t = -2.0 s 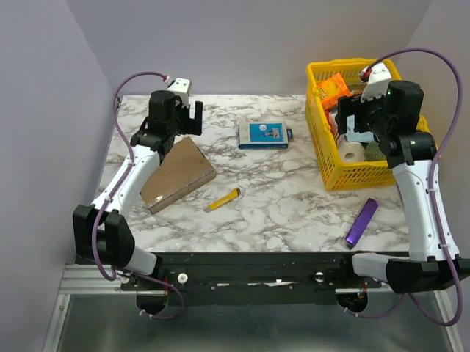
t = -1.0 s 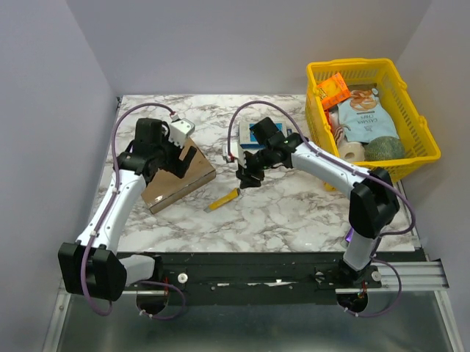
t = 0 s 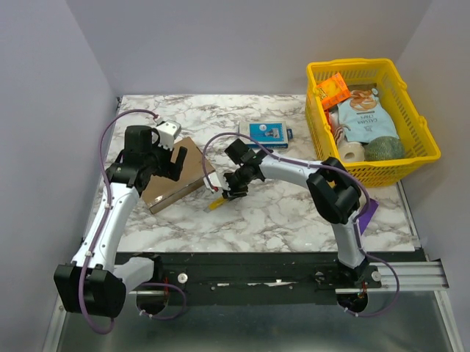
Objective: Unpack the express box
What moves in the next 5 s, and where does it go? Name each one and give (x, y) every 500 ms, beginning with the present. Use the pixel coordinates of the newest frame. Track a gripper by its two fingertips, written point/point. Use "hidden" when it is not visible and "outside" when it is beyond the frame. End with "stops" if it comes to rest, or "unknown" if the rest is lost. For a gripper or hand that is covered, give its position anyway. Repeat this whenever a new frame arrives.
yellow utility knife: (222, 199) (222, 192) (222, 188) (222, 189) (222, 190) (234, 197) (240, 178) (242, 178) (243, 177) (247, 170) (254, 156)
robot's left gripper: (158, 158)/(181, 167) (163, 153)/(184, 165) (190, 152)/(206, 171) (154, 168)/(179, 171) (151, 172)/(175, 173) (163, 161)/(185, 170) (190, 168)/(200, 189) (226, 172)/(229, 194) (228, 171)/(229, 183) (234, 173)/(234, 173) (240, 160)/(240, 160)
robot's right gripper: (229, 200)/(226, 192) (234, 189)/(234, 189) (252, 196)/(247, 174) (231, 193)/(227, 178) (231, 191)/(229, 185) (243, 197)/(242, 194) (246, 182)/(246, 179) (247, 182)/(247, 180) (246, 181)/(246, 178) (247, 180)/(248, 168) (272, 149)/(276, 126)

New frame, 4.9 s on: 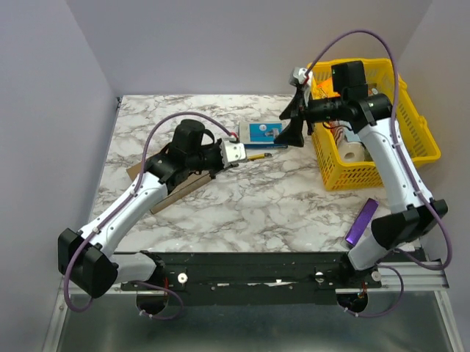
brown cardboard box: (172, 175) (172, 175) (172, 175) (172, 175) (172, 175) (172, 175) (172, 175) (172, 175) (172, 175) (172, 175) (188, 170)
yellow utility knife: (253, 157) (255, 151) (256, 147) (261, 145) (266, 142) (270, 139) (273, 137) (275, 132) (276, 130) (278, 128) (280, 126)
robot's left gripper: (238, 163)/(238, 163) (246, 160)/(246, 160) (248, 156)/(249, 158) (248, 164)/(248, 164) (260, 156)/(260, 157) (269, 154)/(269, 154) (271, 154)/(271, 154) (265, 143)/(267, 152) (157, 135)/(157, 135) (127, 175)/(127, 175) (161, 203)/(161, 203)
robot's right gripper: (274, 140)/(278, 119) (265, 154)/(266, 133) (261, 147)/(261, 146) (260, 151)/(260, 150) (269, 147)/(270, 133) (268, 148)/(269, 136) (268, 146)/(269, 138) (269, 138)/(269, 137) (274, 125)/(275, 124) (278, 126)/(279, 125) (281, 121)/(282, 120)

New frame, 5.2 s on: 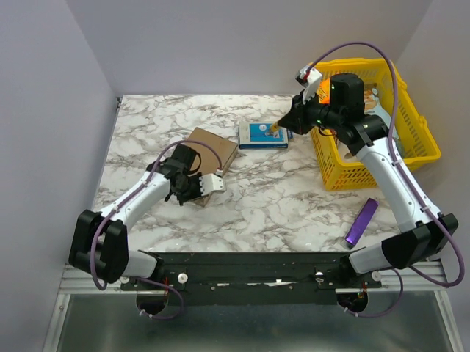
brown cardboard box: (200, 166) (200, 166) (200, 166) (207, 168) (218, 171) (218, 171) (219, 178) (218, 201) (217, 205) stops
yellow utility knife: (281, 125) (283, 129) (283, 132) (282, 133) (280, 136) (278, 142) (276, 144) (263, 139) (255, 138) (239, 144) (225, 145)
robot's left gripper: (193, 199)/(193, 199) (195, 134)/(203, 140) (165, 149)/(167, 150) (191, 181)/(192, 182) (210, 143)/(220, 155) (211, 119)/(221, 127) (205, 144)/(213, 149) (185, 176)/(196, 181) (211, 172)/(211, 172) (212, 186)/(212, 186) (213, 187)/(213, 187)
robot's right gripper: (281, 121)/(282, 120) (282, 127)/(283, 126) (282, 130)/(283, 129) (281, 131)/(282, 130) (278, 134)/(279, 133) (276, 138)/(277, 137) (273, 143)/(274, 142) (261, 137)/(262, 136) (253, 136)/(253, 135) (232, 147)/(233, 146) (218, 145)/(219, 144)

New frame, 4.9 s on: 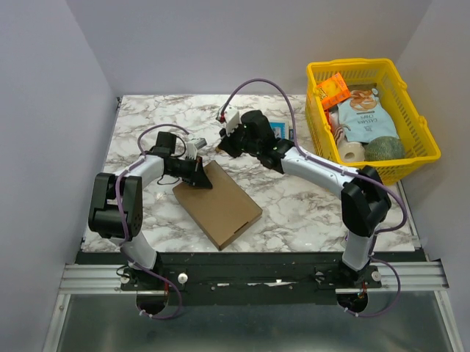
yellow utility knife: (226, 144) (222, 147) (225, 150) (226, 154) stops
robot's right gripper: (220, 145)/(221, 144) (215, 146)/(216, 145) (221, 151)/(222, 150) (221, 154)/(222, 153) (220, 155)/(221, 154) (218, 151)/(219, 150) (217, 153)/(218, 152) (218, 152)/(219, 151) (218, 152)/(219, 151) (218, 153)/(219, 152) (220, 156)/(221, 155)

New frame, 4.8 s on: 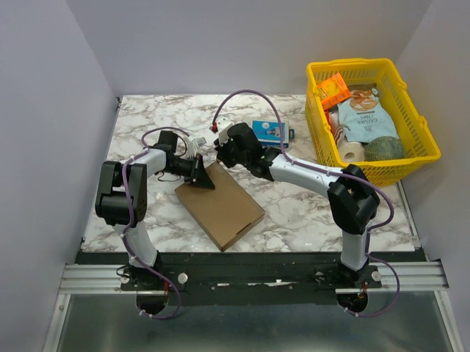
yellow utility knife: (224, 155) (227, 158) (232, 164) (239, 171) (233, 169) (223, 163) (226, 165) (230, 167) (238, 172) (246, 179) (254, 186)
robot's left gripper: (215, 187)/(215, 187) (215, 186)/(215, 186) (215, 186)/(215, 186) (217, 187)/(217, 187) (214, 172)/(215, 172) (214, 186)/(214, 186) (217, 180)/(217, 180) stops
robot's right gripper: (219, 155)/(220, 154) (222, 159)/(223, 158) (229, 167)/(231, 166) (238, 175)/(239, 174) (231, 172)/(232, 171) (220, 166)/(221, 165) (223, 168)/(224, 167) (228, 172)/(229, 170) (235, 176)/(236, 175) (244, 183)/(245, 181) (255, 192)/(256, 191)

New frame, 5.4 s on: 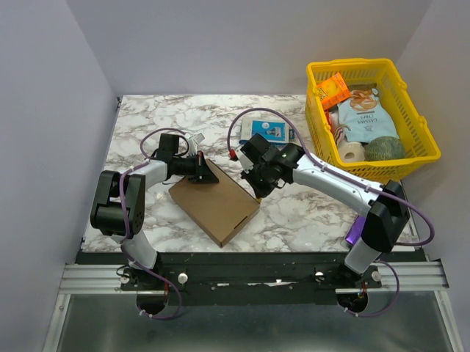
yellow utility knife: (261, 191) (270, 171) (273, 155) (270, 147) (266, 149) (261, 152) (253, 156) (235, 164) (228, 164) (223, 166) (220, 168)
robot's left gripper: (217, 179)/(217, 179) (218, 178)/(218, 178) (203, 156)/(203, 156) (195, 205)/(195, 205) (193, 209)/(193, 209) (193, 211)/(193, 211) (193, 212)/(193, 212) (192, 213)/(192, 213) (189, 215)/(189, 215) (182, 221)/(182, 221) (168, 241)/(168, 241)
robot's right gripper: (259, 195)/(260, 194) (262, 176)/(263, 175) (279, 150)/(280, 149) (268, 149)/(269, 149) (261, 151)/(262, 151) (260, 153)/(261, 152) (249, 159)/(250, 158) (235, 168)/(236, 167) (225, 169)/(226, 167) (220, 163)/(221, 162) (217, 171)/(218, 169)

